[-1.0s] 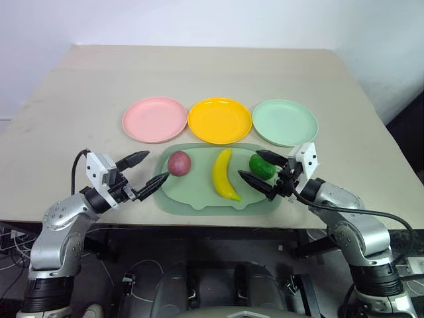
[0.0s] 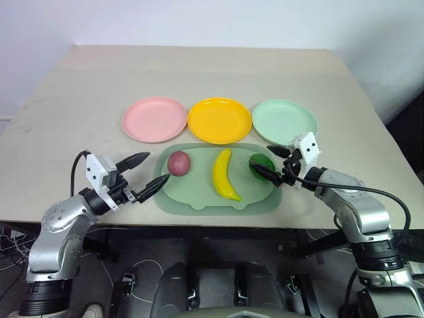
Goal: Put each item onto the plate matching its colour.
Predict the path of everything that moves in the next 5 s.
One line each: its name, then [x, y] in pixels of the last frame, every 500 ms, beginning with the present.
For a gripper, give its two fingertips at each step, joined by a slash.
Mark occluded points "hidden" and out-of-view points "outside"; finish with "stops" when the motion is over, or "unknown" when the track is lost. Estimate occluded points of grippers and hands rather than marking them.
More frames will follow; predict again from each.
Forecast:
green lime: [262, 166] [262, 162] [265, 147] [275, 127] [278, 124] [279, 123] [277, 124] hidden hidden hidden hidden
yellow banana: [223, 176] [223, 176] [221, 175] [218, 175] [217, 175] [218, 175] [217, 175] [213, 157] [210, 131] [209, 113] [208, 118]
reddish passion fruit: [179, 164] [178, 164] [176, 164] [173, 165] [172, 165] [173, 164] [172, 165] stops
left gripper: [150, 153]/[170, 174] [147, 154]/[168, 175] [144, 156]/[166, 176] [142, 160]/[165, 180] [141, 156]/[164, 177] [149, 150]/[169, 172] [150, 151]/[171, 173] [150, 152]/[171, 173] [150, 153]/[170, 174] [149, 153]/[170, 173] [149, 150]/[171, 169]
right gripper: [266, 147]/[248, 161] [264, 148]/[249, 162] [268, 133]/[255, 147] [274, 112]/[261, 127] [291, 97]/[265, 114] [239, 146]/[215, 160] [219, 162]/[198, 177] [214, 151]/[197, 164] [214, 126]/[200, 138] [215, 111]/[201, 123] [215, 117]/[198, 133]

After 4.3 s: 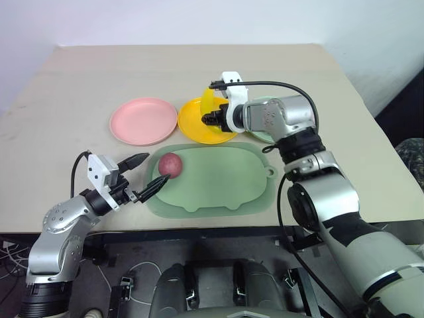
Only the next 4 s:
green lime: hidden hidden hidden [274, 123] [281, 125] [283, 125] stops
yellow banana: [210, 111] [208, 116] [207, 121] [205, 125] [211, 126] stops
reddish passion fruit: [170, 166] [170, 166] [170, 166] [170, 166] [175, 164] [174, 162] [162, 148] [153, 139] [144, 129]
left gripper: [150, 154]/[170, 174] [149, 151]/[171, 171] [148, 149]/[171, 167] [149, 150]/[172, 166] [165, 147]/[186, 162] [169, 147]/[186, 160] [157, 137]/[175, 147] [148, 129]/[167, 137] [140, 121]/[159, 127]
right gripper: [215, 109]/[201, 119] [215, 115]/[199, 129] [215, 121]/[197, 139] [214, 130]/[195, 152] [234, 151]/[216, 174] [241, 155]/[223, 177] [244, 155]/[225, 177] [243, 154]/[224, 175] [242, 153]/[223, 173]

